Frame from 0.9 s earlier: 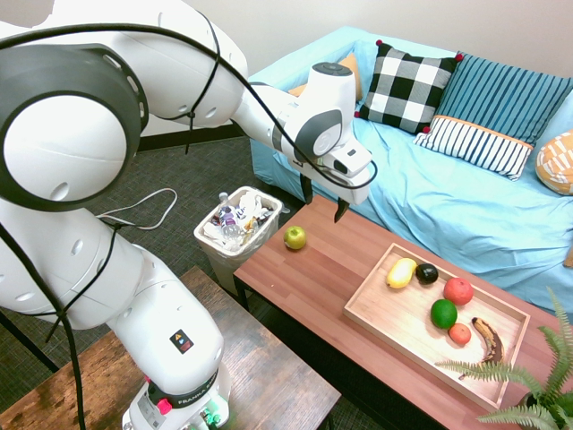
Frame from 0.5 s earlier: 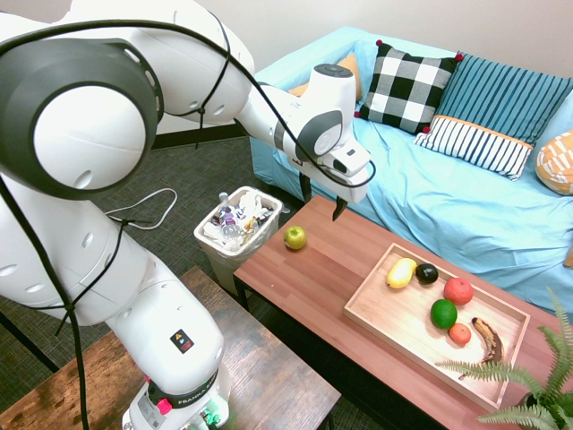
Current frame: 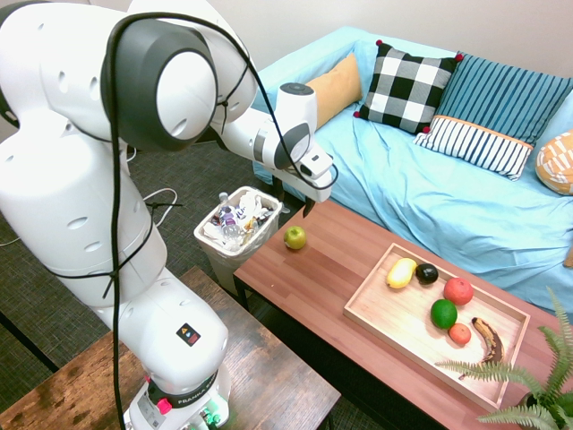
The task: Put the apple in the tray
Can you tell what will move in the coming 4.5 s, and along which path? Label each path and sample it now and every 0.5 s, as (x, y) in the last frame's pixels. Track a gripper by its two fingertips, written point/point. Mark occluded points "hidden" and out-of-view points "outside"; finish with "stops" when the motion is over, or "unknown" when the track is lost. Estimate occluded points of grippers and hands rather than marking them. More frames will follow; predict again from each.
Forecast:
green apple: (295, 237) (295, 237) (295, 237) (295, 237) (295, 237) (295, 238) (334, 235) (380, 263) (403, 300) (407, 312)
gripper: (308, 212)/(286, 198) (303, 227)/(283, 214) (304, 238)/(286, 225) (305, 240)/(287, 228) (306, 243)/(289, 231) (303, 242)/(290, 232) (338, 228)/(324, 216) (391, 270)/(377, 254) (410, 311)/(398, 293) (413, 322)/(402, 303)

